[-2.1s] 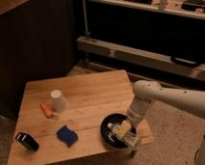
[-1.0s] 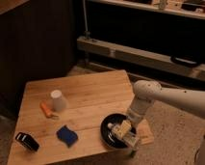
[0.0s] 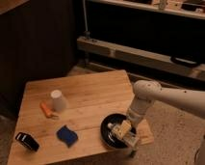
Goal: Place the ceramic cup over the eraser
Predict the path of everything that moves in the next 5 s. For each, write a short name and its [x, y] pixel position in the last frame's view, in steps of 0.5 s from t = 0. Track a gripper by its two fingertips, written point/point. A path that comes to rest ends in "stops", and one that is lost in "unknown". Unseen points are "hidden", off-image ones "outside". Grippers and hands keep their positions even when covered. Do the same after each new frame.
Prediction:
robot's right gripper: [119, 136]/[131, 125] [112, 127]/[124, 112] [89, 115]/[100, 96] [71, 101]/[82, 83] [61, 89]/[72, 70] [61, 88]/[72, 69] [61, 88]/[72, 69] [71, 91]/[85, 74] [69, 89]/[83, 72] [55, 84]/[67, 68] [50, 92]/[59, 74]

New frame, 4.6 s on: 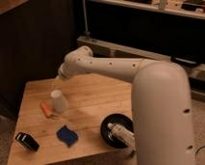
white ceramic cup: [59, 101] [59, 101] [59, 101] [59, 101] [59, 101] [59, 101] [60, 101] [60, 96] [55, 88] [49, 87] [47, 89]
robot's right gripper: [53, 85]/[64, 69] [51, 93]/[60, 76] [52, 99]/[60, 81] [50, 102]/[57, 85] [50, 105]/[56, 88] [49, 102]/[54, 91] [52, 97]/[52, 95] [51, 89]/[51, 88] [41, 79]/[41, 77] [37, 78]/[37, 77] [36, 78]/[37, 77]

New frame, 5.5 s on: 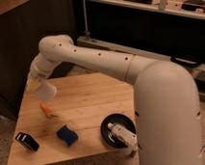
white ceramic cup: [44, 91] [22, 108] [1, 127] [1, 136] [7, 132] [13, 129] [17, 129] [19, 129] [20, 130] [23, 132] [22, 133]
robot's right gripper: [28, 83]/[28, 81] [3, 101]/[3, 99] outside outside outside outside outside [0, 123]/[0, 121] [1, 124]/[1, 122] [6, 125]/[6, 123] [11, 125]/[11, 123]

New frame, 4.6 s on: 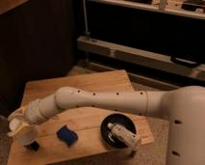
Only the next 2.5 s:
white ceramic cup: [24, 132] [22, 133] [21, 131] [21, 130] [21, 131] [19, 134]
robot's right gripper: [7, 125]/[7, 123] [10, 125]/[10, 123] [3, 123]/[3, 122] [3, 123]/[3, 121] [5, 123]/[5, 121] [1, 127]/[1, 126]

